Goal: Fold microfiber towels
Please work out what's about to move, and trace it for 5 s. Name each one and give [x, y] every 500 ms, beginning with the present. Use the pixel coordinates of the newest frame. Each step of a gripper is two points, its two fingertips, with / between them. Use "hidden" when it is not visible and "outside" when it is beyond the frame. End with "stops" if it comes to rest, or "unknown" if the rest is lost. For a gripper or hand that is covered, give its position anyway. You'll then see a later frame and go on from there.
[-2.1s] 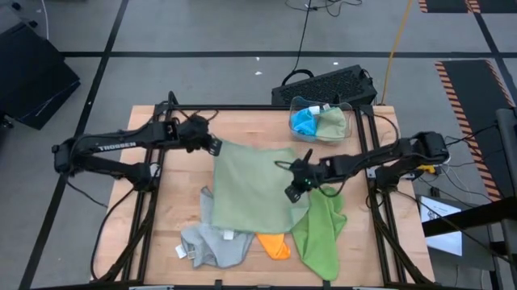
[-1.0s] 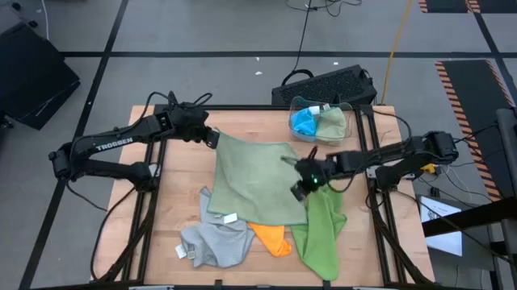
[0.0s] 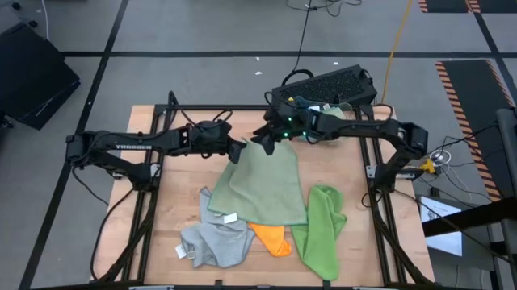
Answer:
pale green microfiber towel: [259, 184] [259, 184] [259, 184] [259, 184] [259, 184] [260, 183] [261, 182] [263, 181] [257, 177] [252, 173] [246, 167]
robot's left gripper: [246, 145]/[246, 145] [246, 145]/[246, 145] [246, 144]/[247, 144] [225, 161]/[232, 166] [214, 180]/[222, 186] [217, 194]/[223, 198] [220, 201]/[223, 202] [218, 199]/[221, 201] [220, 200]/[222, 201] [222, 196]/[222, 196] [203, 182]/[203, 182]
robot's right gripper: [251, 139]/[254, 134] [243, 142]/[245, 138] [244, 139]/[244, 139] [246, 137]/[246, 137] [246, 137]/[246, 137] [247, 133]/[247, 133] [249, 127]/[249, 127] [251, 122]/[251, 122] [253, 119]/[253, 119] [258, 112]/[258, 112] [272, 113]/[272, 113]

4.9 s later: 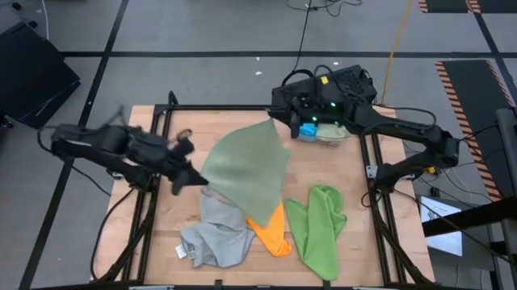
pale green microfiber towel: [248, 169] [240, 158] [234, 147] [239, 151] [238, 179] [236, 172] [234, 167] [234, 176] [234, 178] stops
robot's left gripper: [209, 183]/[209, 183] [182, 154]/[182, 154] [194, 125]/[194, 125] [197, 157]/[197, 157] [194, 152]/[194, 152] [193, 137]/[193, 138] [197, 145]/[197, 145] [196, 162]/[196, 162] [196, 176]/[196, 176] [196, 184]/[196, 184] [195, 187]/[195, 188]
robot's right gripper: [269, 111]/[269, 111] [281, 112]/[281, 112] [264, 99]/[264, 99] [269, 112]/[269, 112] [284, 121]/[284, 121] [260, 112]/[260, 112] [259, 128]/[259, 128] [268, 157]/[268, 157] [272, 177]/[272, 177] [272, 184]/[272, 184] [270, 192]/[272, 190]

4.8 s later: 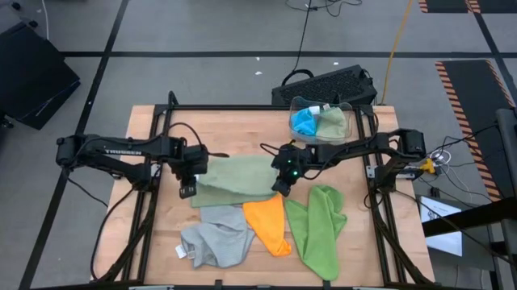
pale green microfiber towel: [234, 180] [234, 180] [234, 180] [234, 180] [234, 180] [234, 180] [234, 180] [234, 181] [236, 180] [244, 179] [250, 179]
robot's left gripper: [194, 186]/[194, 187] [196, 188]/[197, 192] [192, 191]/[194, 198] [191, 172]/[197, 176] [190, 157]/[199, 163] [190, 159]/[198, 164] [192, 160]/[198, 167] [194, 164]/[197, 166] [203, 162]/[204, 162] [221, 162]/[221, 162] [240, 154]/[240, 154]
robot's right gripper: [272, 189]/[272, 188] [273, 193]/[274, 190] [276, 176]/[276, 173] [272, 159]/[275, 156] [267, 157]/[271, 156] [268, 156]/[272, 155] [274, 150]/[276, 148] [273, 149]/[275, 146] [254, 149]/[256, 146] [238, 152]/[238, 147] [250, 160]/[250, 155]

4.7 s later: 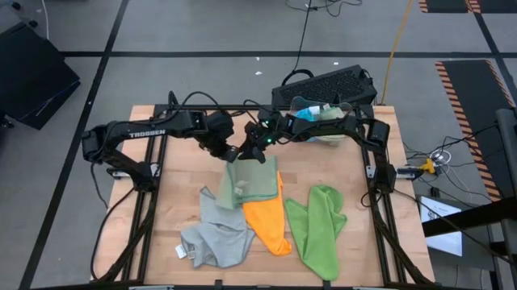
pale green microfiber towel: [248, 179] [251, 179] [255, 179] [258, 178] [260, 175] stops
robot's left gripper: [230, 160]/[231, 160] [246, 153]/[247, 153] [263, 158]/[263, 158] [269, 155]/[269, 155] [271, 151]/[272, 151] [270, 152]/[275, 152] [244, 157]/[250, 160] [233, 176]/[243, 176] [235, 184]/[246, 184] [242, 187]/[250, 186] [243, 184]/[244, 184]
robot's right gripper: [237, 157]/[237, 151] [262, 162]/[263, 156] [276, 179]/[277, 173] [281, 185]/[281, 179] [283, 186]/[285, 179] [290, 175]/[291, 168] [286, 174]/[289, 167] [282, 172]/[286, 167] [279, 174]/[284, 170] [279, 168]/[284, 163] [273, 157]/[277, 154]

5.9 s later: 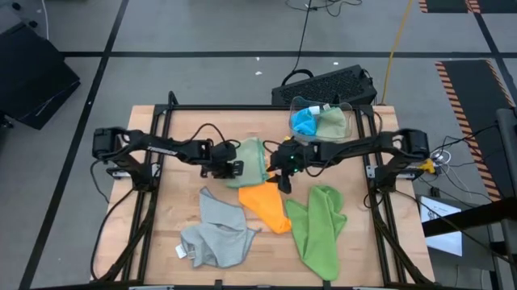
robot's left gripper: [230, 177]/[233, 177] [219, 176]/[229, 179] [230, 173]/[235, 186] [234, 177]/[240, 191] stops
robot's right gripper: [267, 180]/[267, 171] [265, 184]/[263, 174] [269, 175]/[266, 165] [265, 178]/[261, 168] [264, 183]/[259, 173] [267, 183]/[261, 174] [264, 182]/[258, 173] [267, 180]/[261, 172] [264, 183]/[258, 175] [258, 182]/[253, 173] [256, 184]/[253, 177]

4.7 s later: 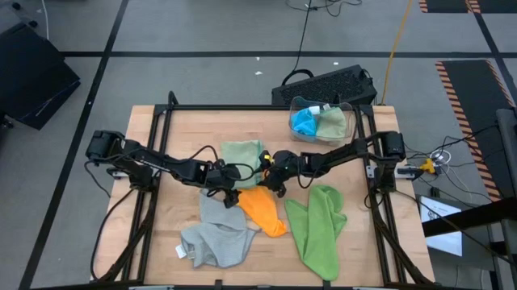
pale green microfiber towel: [243, 164] [243, 164] [243, 164] [240, 164] [240, 164] [240, 163] [241, 161] [243, 167] [247, 184] [248, 185] [253, 183]
orange microfiber towel: [261, 201] [261, 201] [261, 201] [260, 202] [259, 202] [259, 202] [259, 202] [262, 207] [267, 220] stops
robot's left gripper: [235, 178]/[241, 192] [235, 177]/[241, 191] [236, 176]/[242, 190] [224, 183]/[231, 196] [215, 174]/[221, 185] [220, 176]/[225, 192] [223, 176]/[226, 187] [229, 187]/[229, 187] [236, 204]/[236, 205] [234, 201]/[234, 201] [237, 193]/[237, 193]
robot's right gripper: [256, 183]/[252, 174] [257, 183]/[254, 177] [256, 179]/[256, 179] [252, 177]/[252, 177] [252, 177]/[252, 177] [252, 175]/[252, 175] [251, 170]/[251, 170] [254, 174]/[254, 174] [260, 196]/[260, 196] [261, 192]/[261, 192] [270, 188]/[269, 183]

